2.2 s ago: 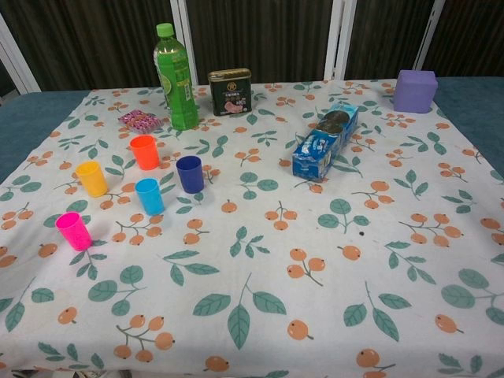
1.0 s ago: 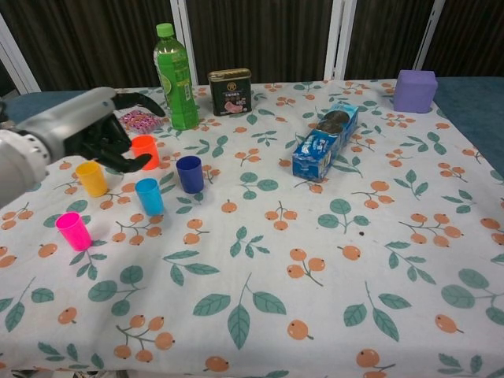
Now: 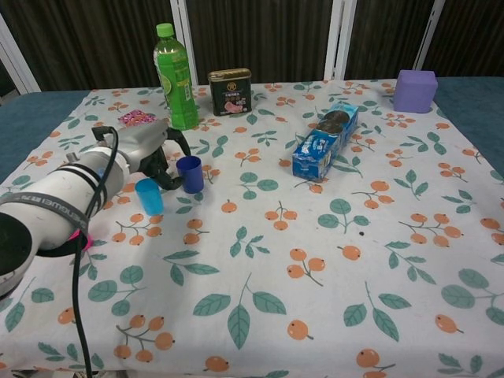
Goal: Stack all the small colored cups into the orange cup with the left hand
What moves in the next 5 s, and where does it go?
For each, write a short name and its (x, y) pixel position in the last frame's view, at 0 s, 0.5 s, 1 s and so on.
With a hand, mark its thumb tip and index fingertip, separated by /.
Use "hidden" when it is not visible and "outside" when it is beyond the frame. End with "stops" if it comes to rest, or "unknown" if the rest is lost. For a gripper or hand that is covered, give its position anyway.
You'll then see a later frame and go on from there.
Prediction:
dark blue cup: (191, 174) (193, 174) (176, 132) (139, 120) (139, 135) (145, 151) stops
yellow cup: hidden hidden (92, 179) (92, 179) (92, 179) (92, 179) (92, 179) (92, 178) (100, 155) (123, 114) (134, 132)
left robot hand: (183, 180)/(189, 155) (187, 180)/(191, 156) (169, 138)/(171, 113) (135, 126)/(135, 103) (132, 141)/(132, 119) (126, 152)/(130, 103) (93, 179)/(104, 139) (91, 184)/(99, 164) (103, 158)/(107, 141) (126, 118)/(127, 98) (137, 136)/(139, 116)

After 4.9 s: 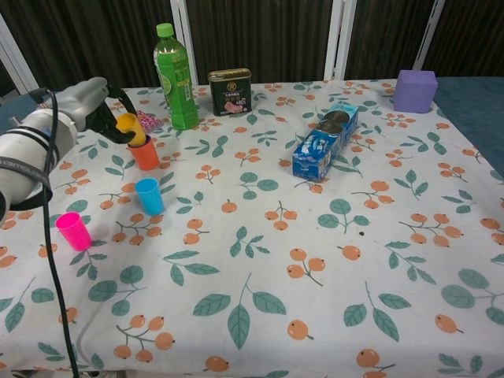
yellow cup: (131, 130) (143, 143) (145, 150) stops
light blue cup: (150, 196) (150, 196) (150, 196) (150, 196) (150, 196) (145, 166) (137, 115) (132, 118) (137, 133) (144, 149) (144, 149)
left robot hand: (135, 134)/(136, 115) (146, 146)/(150, 121) (162, 156)/(169, 101) (154, 203)/(172, 159) (150, 203)/(163, 177) (146, 172)/(154, 152) (140, 120)/(142, 101) (137, 121)/(139, 105) (142, 137)/(143, 120) (150, 139)/(144, 80) (85, 206)/(111, 134)

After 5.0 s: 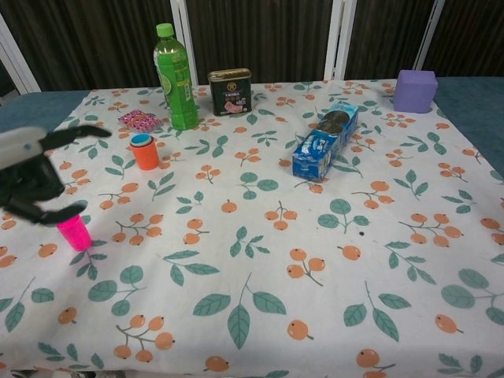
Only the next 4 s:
pink cup: (74, 231) (74, 231) (75, 230) (76, 222) (90, 170) (117, 114) (132, 128) (140, 140) (144, 148)
left robot hand: (85, 206)/(111, 134) (56, 248)/(83, 191) (67, 238)/(84, 209) (73, 230)/(85, 210) (89, 177)/(96, 157) (119, 119)/(120, 99) (134, 133)/(134, 112) (137, 146)/(140, 115) (120, 156)/(128, 92)

